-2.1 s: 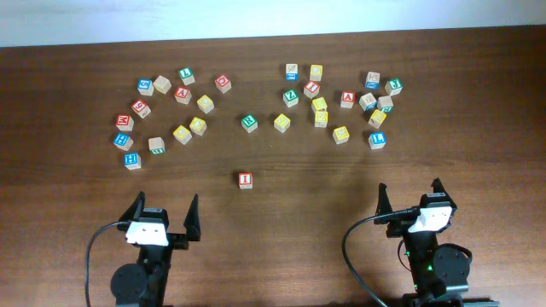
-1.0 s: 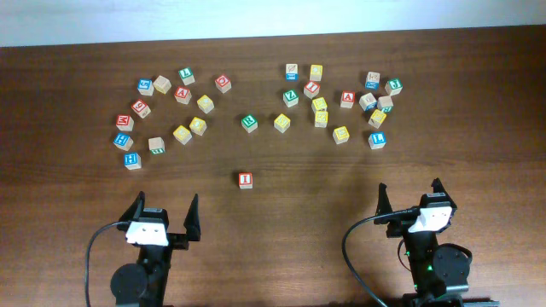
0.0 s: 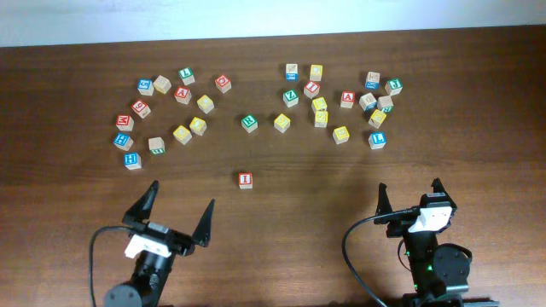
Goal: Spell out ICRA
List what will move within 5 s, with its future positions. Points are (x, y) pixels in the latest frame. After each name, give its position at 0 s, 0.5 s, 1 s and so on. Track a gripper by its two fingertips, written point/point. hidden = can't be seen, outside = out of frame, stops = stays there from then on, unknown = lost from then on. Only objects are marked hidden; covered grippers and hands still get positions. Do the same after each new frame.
red letter I block: (246, 180) (246, 180) (246, 180) (246, 180) (246, 180) hidden hidden (257, 188) hidden hidden (247, 182)
robot's left gripper: (158, 181)/(206, 197) (158, 139)/(206, 160) (178, 160)/(215, 162) (208, 182)/(239, 179) (237, 181)/(254, 180) (243, 172)/(250, 171) (234, 162)/(241, 161) (247, 193)/(254, 193) (239, 186)/(255, 185) (235, 171)/(254, 170) (123, 126)/(163, 106)

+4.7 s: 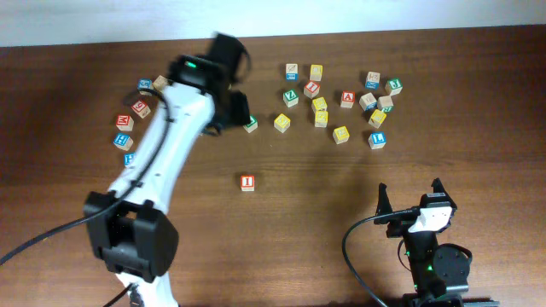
yellow letter C block: hidden hidden hidden (206, 104) (206, 104) (206, 104) hidden hidden hidden (210, 98) (244, 136)
robot's left gripper: (204, 127)/(240, 121) (109, 124)/(147, 102) (147, 103)/(180, 89) (186, 85)/(220, 88) (197, 105)/(232, 96) (196, 112)/(231, 95) (193, 106)/(218, 90) (192, 107)/(209, 95) (200, 109)/(209, 102) (199, 110)/(207, 105) (243, 142)/(253, 139)

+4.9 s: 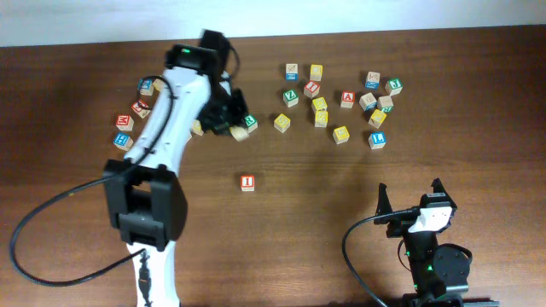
yellow letter C block: (239, 131) (276, 164) (296, 182) (297, 182) (294, 182) (290, 182) (291, 183) (291, 182) (283, 178) (274, 174) (268, 171)
robot's left gripper: (233, 131)/(243, 127) (260, 167)/(273, 167) (284, 174)/(310, 175) (290, 180)/(315, 178) (290, 178)/(303, 177) (277, 178)/(298, 181) (282, 184)/(299, 181) (285, 186)/(295, 185) (264, 173)/(273, 178) (262, 164)/(272, 175) (238, 140)/(267, 135)

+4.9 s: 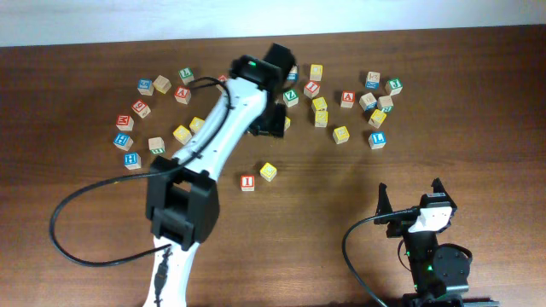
robot's left gripper: (250, 131)/(276, 135) (211, 133)/(238, 121) (200, 142)/(229, 127) (154, 154)/(186, 133) (153, 160)/(186, 139) stops
robot's right gripper: (382, 185)/(427, 181) (382, 185)/(427, 181) (382, 185)/(427, 181) (382, 185)/(427, 181) (355, 206)/(392, 175) (349, 137)/(384, 105) (272, 149)/(299, 127) (265, 168)/(287, 151) (259, 177)/(279, 161) (263, 175)/(277, 165) (270, 177)/(278, 173)

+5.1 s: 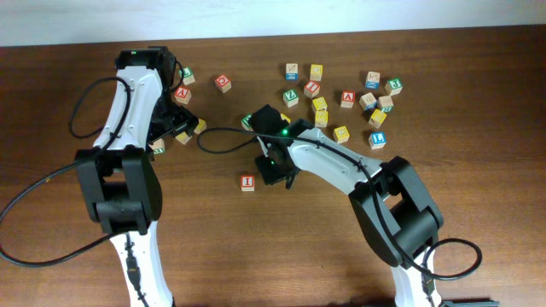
robot's right gripper: (269, 176)/(277, 172) (270, 187)/(276, 186) (262, 185)/(268, 184) (262, 188)/(269, 187) (260, 189)/(268, 189) (261, 187)/(268, 187) (260, 188)/(268, 188) (258, 188)/(269, 187) (256, 184)/(270, 183) (303, 121)/(324, 123) (250, 91)/(278, 85)

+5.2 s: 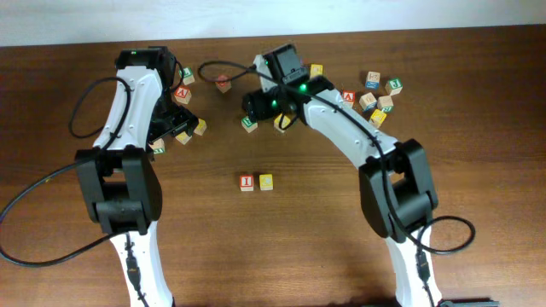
green letter R block: (249, 124) hidden hidden hidden hidden hidden hidden hidden hidden hidden (290, 178)
robot's right gripper: (243, 108)/(269, 98) (236, 126)/(254, 113) (239, 129)/(254, 119) (244, 124)/(252, 120) (245, 116)/(262, 108) (241, 122)/(260, 113) (243, 127)/(260, 119) (251, 123)/(258, 119) (263, 120)/(269, 117) (295, 174)/(300, 172) (285, 178)/(288, 178)

